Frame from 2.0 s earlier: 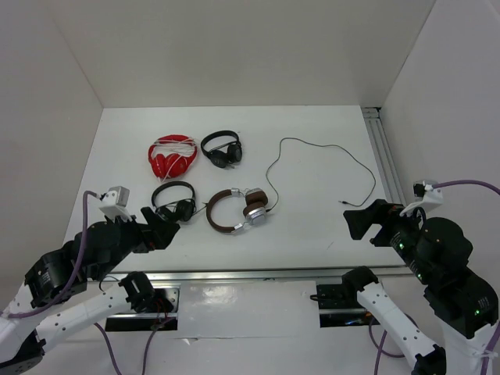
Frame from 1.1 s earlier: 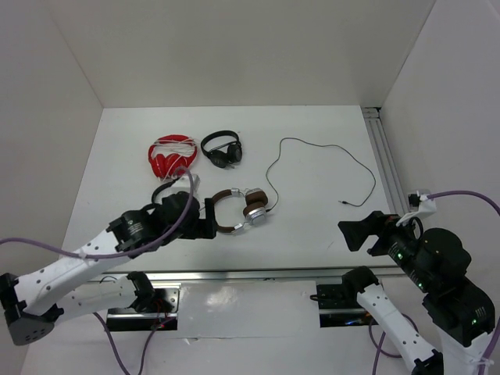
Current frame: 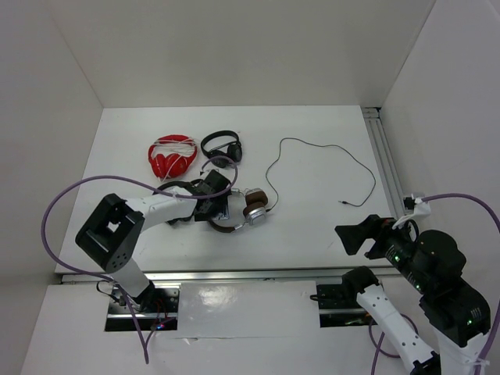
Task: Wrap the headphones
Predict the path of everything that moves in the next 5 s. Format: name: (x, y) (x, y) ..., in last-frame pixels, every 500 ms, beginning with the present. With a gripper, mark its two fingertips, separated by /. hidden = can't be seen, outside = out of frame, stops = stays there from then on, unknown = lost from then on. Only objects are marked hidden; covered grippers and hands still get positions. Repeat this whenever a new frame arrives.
brown and silver headphones: (237, 210) (239, 210) (244, 211) (243, 214) (205, 182) (172, 185) (179, 180) (184, 187) (199, 206) (214, 225) (233, 260)
thin black headphone cable: (320, 169) (320, 169) (321, 169) (321, 174) (317, 183) (300, 205) (296, 206) (299, 207) (302, 210) (305, 213) (299, 234)
robot's left gripper: (207, 218)/(224, 217) (206, 214)/(223, 212) (215, 212)/(217, 212) (216, 217)/(218, 217) (162, 179)/(164, 179) (124, 184)/(126, 183) (137, 177)/(140, 177) (131, 181)/(133, 180) (154, 195)/(156, 195) (182, 204)/(184, 205) (214, 228)/(215, 230)
robot's right gripper: (337, 226)/(363, 225) (335, 229)/(361, 228) (334, 229)/(359, 228) (332, 239)/(354, 231) (321, 231)/(340, 218) (295, 209)/(309, 196) (248, 228)/(255, 210) (241, 211)/(241, 209) (264, 194)/(264, 194) (268, 197)/(268, 197) (257, 218)/(257, 218)

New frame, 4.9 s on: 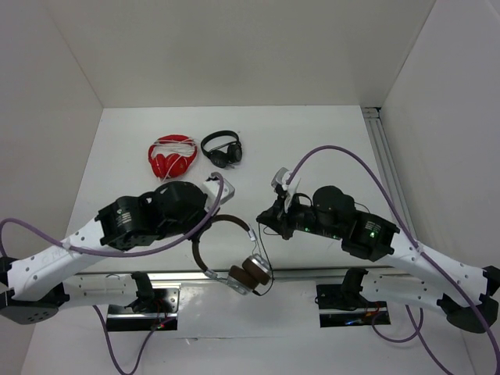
brown and silver headphones: (232, 257) (237, 270) (229, 276) (222, 268) (218, 256) (207, 230) (196, 204) (186, 181) (199, 173) (209, 192) (232, 241)
thin black headphone cable: (298, 234) (301, 238) (299, 241) (297, 238) (297, 233) (285, 228) (269, 222) (249, 215) (235, 219) (229, 238) (246, 251)
robot's left gripper: (209, 223)/(211, 225) (219, 236)/(220, 237) (212, 240)/(213, 242) (207, 235)/(208, 237) (198, 225)/(199, 226) (185, 210)/(187, 212) (164, 188)/(165, 189) (145, 181)/(147, 181) (160, 178)/(162, 178) (174, 191)/(176, 191) (198, 225)/(200, 226)
robot's right gripper: (257, 218)/(257, 218) (252, 222)/(252, 222) (242, 231)/(242, 231) (237, 234)/(237, 234) (240, 233)/(240, 233) (235, 223)/(235, 222) (228, 237)/(231, 233) (233, 255)/(233, 255) (229, 294)/(229, 294) (225, 298)/(225, 298) (256, 230)/(256, 230)

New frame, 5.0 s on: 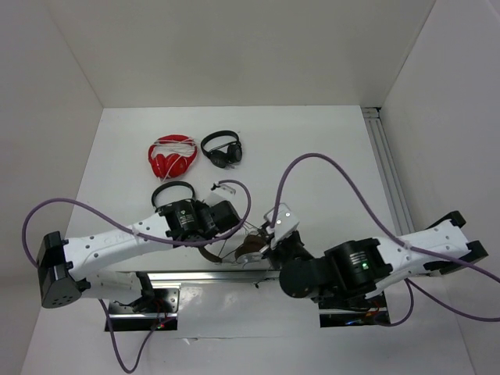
brown and silver headphones: (232, 241) (234, 249) (230, 250) (228, 235) (220, 188) (215, 186) (211, 185) (200, 180) (193, 170) (200, 186) (228, 214)
thin black headphone cable: (246, 251) (249, 242) (250, 238) (247, 224) (233, 193) (228, 191) (223, 190) (213, 187) (202, 190) (203, 202) (225, 212)
robot's left gripper: (200, 227)/(202, 228) (204, 226)/(206, 227) (201, 223)/(203, 224) (197, 209)/(198, 210) (179, 182)/(181, 182) (172, 185)/(174, 184) (170, 187)/(172, 186) (157, 186)/(159, 185) (154, 173)/(156, 173) (164, 186)/(166, 186) (189, 200)/(191, 201)
robot's right gripper: (259, 228)/(259, 228) (276, 207)/(276, 207) (270, 193)/(270, 193) (247, 196)/(250, 193) (233, 225)/(235, 223) (233, 234)/(236, 231) (234, 236)/(237, 233) (234, 236)/(235, 235) (223, 280)/(224, 279) (201, 287)/(202, 285) (212, 241)/(213, 240)

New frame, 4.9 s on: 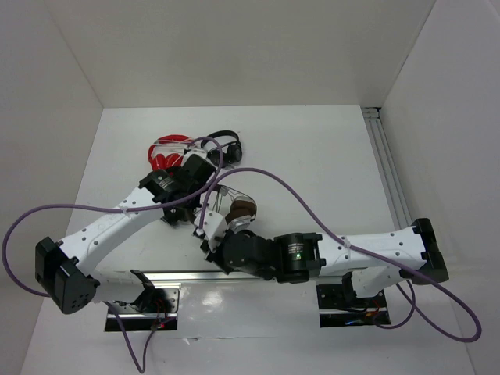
brown and silver headphones: (226, 209) (239, 244) (241, 243) (235, 241) (231, 231) (233, 203) (253, 184) (280, 158) (282, 153) stops
thin black headphone cable: (223, 209) (241, 233) (247, 234) (243, 234) (238, 223) (237, 196) (257, 180) (283, 154) (282, 150) stops
robot's left gripper: (187, 199)/(189, 199) (212, 227)/(213, 228) (210, 224)/(211, 225) (206, 217)/(207, 218) (199, 209)/(201, 210) (192, 187)/(194, 187) (218, 186)/(220, 186) (254, 153)/(256, 153) (253, 151)/(263, 151) (250, 124)/(274, 122) (188, 176)/(215, 178)
robot's right gripper: (205, 249)/(206, 247) (247, 212)/(248, 210) (269, 200)/(271, 199) (256, 203)/(257, 202) (254, 209)/(273, 195) (284, 202)/(314, 200) (314, 197)/(342, 204) (303, 207)/(332, 209) (303, 207)/(330, 207) (299, 208)/(327, 207) (322, 190)/(347, 185)

